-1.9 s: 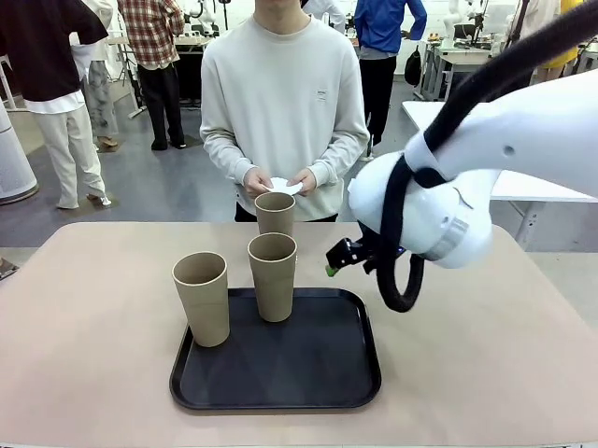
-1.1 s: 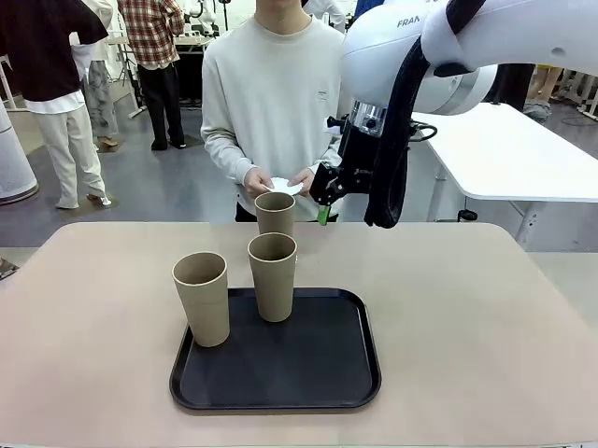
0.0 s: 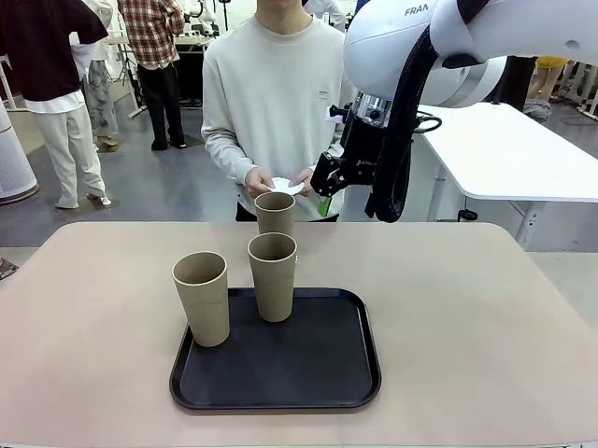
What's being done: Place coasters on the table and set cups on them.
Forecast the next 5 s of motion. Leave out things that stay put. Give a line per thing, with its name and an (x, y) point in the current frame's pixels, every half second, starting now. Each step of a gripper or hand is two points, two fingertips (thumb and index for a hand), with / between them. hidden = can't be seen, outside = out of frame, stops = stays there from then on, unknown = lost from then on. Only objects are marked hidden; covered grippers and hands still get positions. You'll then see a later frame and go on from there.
white paper coaster: (282, 186) (282, 185) (281, 185) (282, 185) (282, 186) (282, 186) (281, 186) (263, 195) (170, 237) (112, 264) (108, 269)
white paper coaster: (286, 187) (285, 186) (285, 186) (285, 186) (286, 187) (286, 187) (285, 187) (284, 186) (278, 179) stops
hand on the left: (274, 187)/(271, 191) (273, 186)/(270, 191) (272, 186)/(269, 190) (273, 186)/(270, 191) (274, 187)/(271, 191) (272, 186)/(270, 191) (271, 186)/(269, 191) (252, 193)/(249, 198) (162, 231)/(154, 229) (126, 242)/(113, 238) (171, 214)/(154, 211)
hand on the right: (290, 185)/(296, 191) (289, 184)/(296, 191) (289, 184)/(295, 191) (289, 184)/(296, 191) (290, 185)/(296, 191) (291, 185)/(295, 192) (292, 185)/(295, 192) (291, 183)/(291, 191) (284, 175)/(276, 182) (280, 172)/(266, 179) (283, 175)/(266, 184)
robot's right gripper: (369, 214)/(325, 212) (490, 220)/(442, 204) (561, 233)/(504, 220) (567, 232)/(512, 216) outside/(595, 176) outside outside stops

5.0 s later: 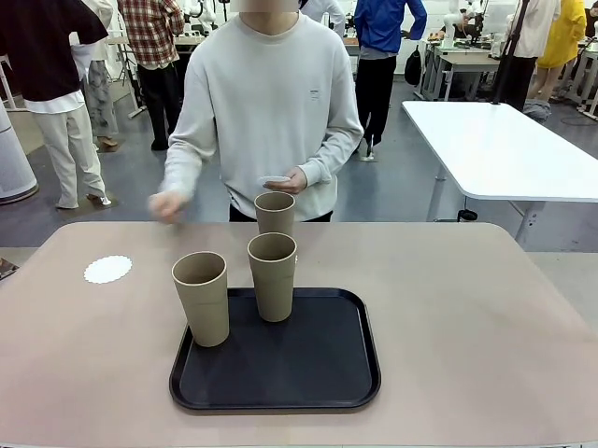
white paper coaster: (275, 179) (262, 184) (257, 185) (263, 189) (278, 191) (285, 191) stops
hand on the left: (171, 214)/(154, 211) (254, 184)/(257, 192) (251, 184)/(254, 192) (255, 188)/(256, 196) (271, 190)/(267, 195) (275, 190)/(271, 195) stops
hand on the right: (283, 175)/(266, 184) (270, 180)/(256, 189) (265, 181)/(251, 189) (268, 186)/(266, 192) (284, 189)/(288, 194) stops
robot's left gripper: outside outside outside outside (40, 207)/(26, 218) (51, 235)/(39, 224) (47, 251)/(43, 239) (50, 249)/(46, 236) (109, 246)/(113, 223) (99, 265)/(122, 243) (98, 267)/(121, 244)

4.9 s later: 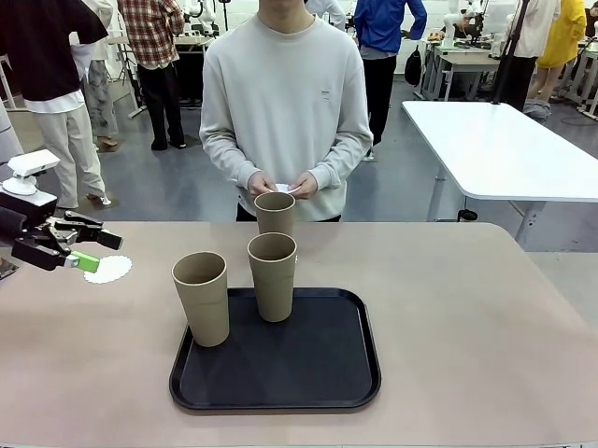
tall tan cup: (203, 299) (203, 299) (203, 299) (203, 299) (203, 299) (203, 299) (203, 299) (204, 299) (206, 298) (201, 274) (191, 235)
robot's left gripper: (98, 267)/(121, 245) (105, 290)/(131, 261) (133, 302)/(152, 271) (159, 314)/(178, 285) (172, 314)/(190, 287) (187, 316)/(205, 289) (193, 322)/(213, 293) (207, 326)/(222, 302) (211, 323)/(225, 304) (205, 295)/(221, 271) (191, 214)/(207, 194)

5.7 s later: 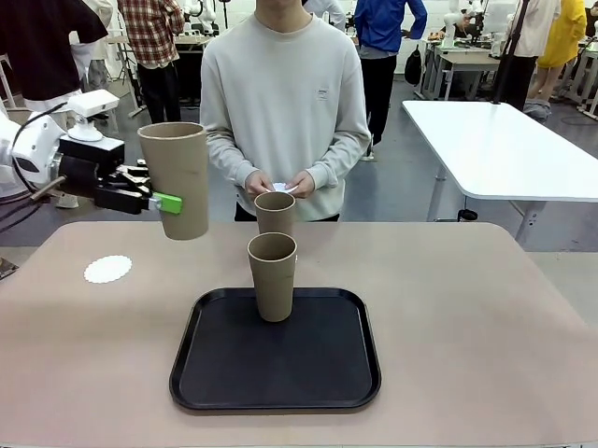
tall tan cup: (178, 179) (120, 162) (77, 166) (56, 167) (59, 170) (72, 190) (80, 212) (85, 225) (89, 235) (93, 238) (95, 239)
robot's left gripper: (185, 209)/(200, 191) (128, 179)/(136, 167) (87, 184)/(91, 171) (67, 184)/(71, 172) (69, 185)/(73, 173) (83, 209)/(91, 195) (88, 231)/(98, 216) (93, 248)/(103, 231) (97, 255)/(106, 236) (102, 259)/(111, 240) (102, 259)/(111, 239)

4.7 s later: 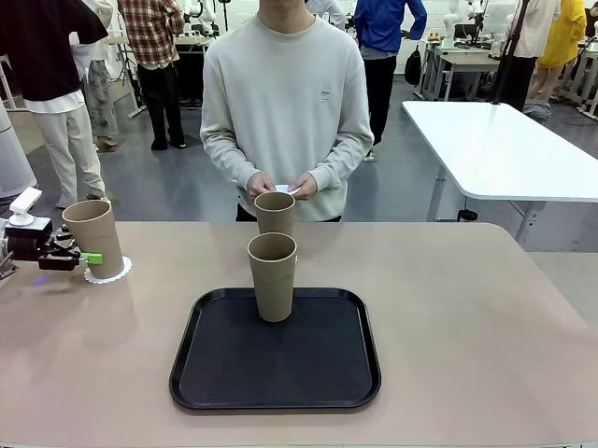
robot's left gripper: (103, 259)/(111, 240) (100, 260)/(110, 239) (100, 257)/(110, 238) (96, 255)/(108, 236) (89, 258)/(101, 240) (73, 258)/(86, 240) (46, 235)/(49, 221) (28, 207)/(15, 190) (9, 214)/outside (11, 238)/(2, 217) (9, 235)/outside

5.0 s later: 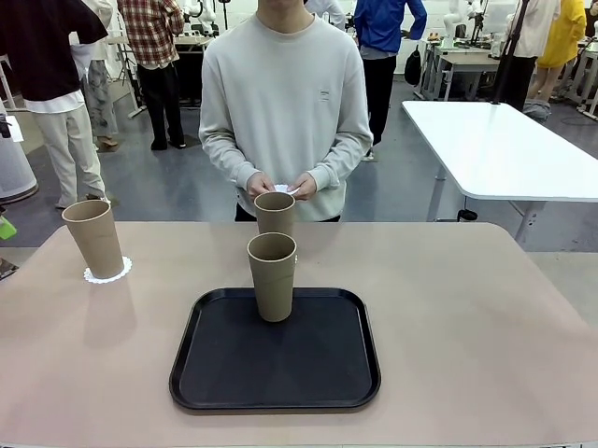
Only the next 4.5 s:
white paper coaster: (284, 190) (284, 190) (284, 190) (284, 190) (284, 190) (284, 190) (309, 196) (350, 205) (442, 265) (462, 281)
hand on the left: (274, 189)/(270, 194) (274, 189)/(270, 194) (274, 189)/(270, 194) (274, 189)/(270, 194) (274, 189)/(271, 194) (275, 189)/(271, 194) (278, 188)/(275, 193) (282, 184)/(283, 192) stops
hand on the right: (288, 189)/(292, 195) (288, 190)/(293, 195) (288, 190)/(293, 196) (289, 190)/(293, 196) (289, 190)/(294, 196) (290, 190)/(294, 196) (317, 196)/(320, 202) (363, 205)/(364, 212) (443, 256)/(451, 252) (409, 230)/(421, 230)
robot's left gripper: (9, 235)/outside (11, 238)/outside (2, 276)/outside outside outside outside stops

